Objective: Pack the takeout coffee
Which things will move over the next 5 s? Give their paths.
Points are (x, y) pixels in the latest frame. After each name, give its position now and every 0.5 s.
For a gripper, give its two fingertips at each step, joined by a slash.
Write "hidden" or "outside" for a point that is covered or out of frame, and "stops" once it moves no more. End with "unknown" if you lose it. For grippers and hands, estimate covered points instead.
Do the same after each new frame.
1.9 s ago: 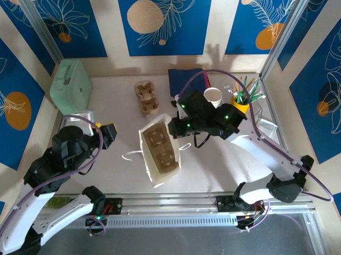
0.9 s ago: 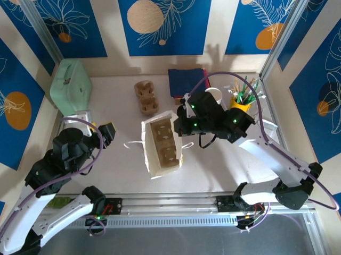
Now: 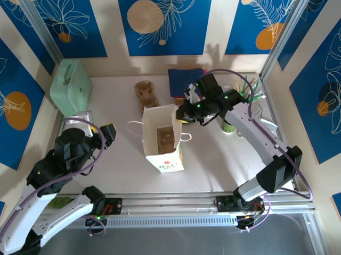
white paper bag: (164, 139) (164, 135) (164, 131) stops
robot's left gripper: (97, 125)/(112, 124) (97, 125)/(112, 124) (97, 125)/(113, 124) (98, 125)/(113, 124) (100, 125)/(118, 125) (104, 126)/(125, 127) (108, 125)/(128, 127) stops
robot's right gripper: (177, 119)/(177, 119) (177, 113)/(177, 113) (179, 110)/(180, 110) (181, 104)/(190, 106) (206, 101)/(228, 103) (225, 116)/(245, 123) (226, 115)/(247, 121) (222, 117)/(241, 121) (224, 114)/(243, 118) (224, 114)/(243, 118) (227, 114)/(243, 117)

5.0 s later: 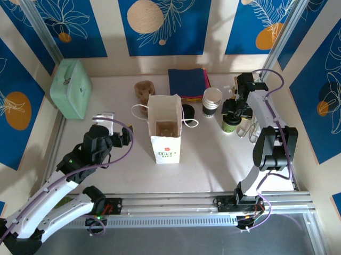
green coffee cup with black lid: (230, 122) (230, 122) (230, 122) (230, 122) (229, 122) (223, 125) (217, 128) (214, 120) (209, 108) (194, 105) (181, 105)
robot's left gripper: (108, 124)/(128, 126) (107, 124)/(128, 126) (107, 124)/(128, 125) (107, 124)/(129, 126) (108, 124)/(129, 126) (107, 124)/(129, 126) (112, 125)/(132, 128) (128, 130)/(144, 136) (140, 133)/(154, 142) (142, 133)/(157, 143) (144, 134)/(158, 144)
robot's right gripper: (227, 114)/(243, 117) (227, 116)/(242, 119) (226, 116)/(241, 119) (226, 116)/(240, 119) (226, 117)/(239, 119) (219, 120)/(233, 121) (212, 125)/(227, 124) (210, 117)/(226, 116) (206, 104)/(221, 103) (192, 97)/(208, 95) (180, 102)/(196, 99)

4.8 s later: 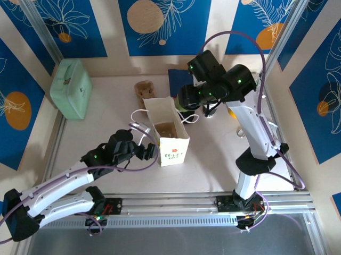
green coffee cup with black lid: (184, 103) (176, 107) (171, 117) (170, 124) (172, 127) (173, 130) (174, 134) (174, 136) (174, 137) hidden hidden
robot's left gripper: (143, 134)/(158, 143) (145, 134)/(159, 144) (145, 134)/(159, 144) (150, 134)/(163, 144) (151, 134)/(164, 145) (147, 132)/(161, 144) (144, 132)/(158, 145) stops
robot's right gripper: (185, 99)/(200, 97) (176, 104)/(192, 101) (171, 115)/(186, 112) (165, 124)/(179, 120) (167, 126)/(180, 122) (169, 127)/(182, 122) (169, 133)/(182, 128) (171, 138)/(183, 132) (170, 140)/(182, 135) stops

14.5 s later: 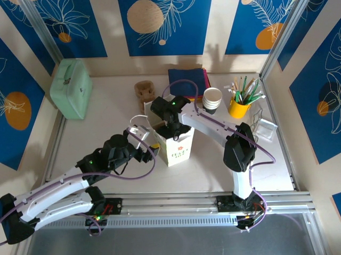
robot's left gripper: (141, 132)/(157, 144) (141, 132)/(157, 144) (141, 132)/(157, 144) (140, 132)/(157, 144) (141, 132)/(157, 144) (141, 132)/(157, 144) (142, 129)/(158, 142) (145, 120)/(162, 131) (140, 119)/(160, 121) (150, 122)/(162, 122) (151, 121)/(159, 121)
robot's right gripper: (166, 143)/(183, 136) (164, 139)/(182, 133) (164, 137)/(181, 131) (163, 135)/(179, 129) (163, 132)/(177, 127) (159, 124)/(174, 118) (160, 114)/(175, 107) (168, 110)/(185, 103) (185, 108)/(203, 104) (201, 109)/(219, 108) (209, 109)/(227, 110)

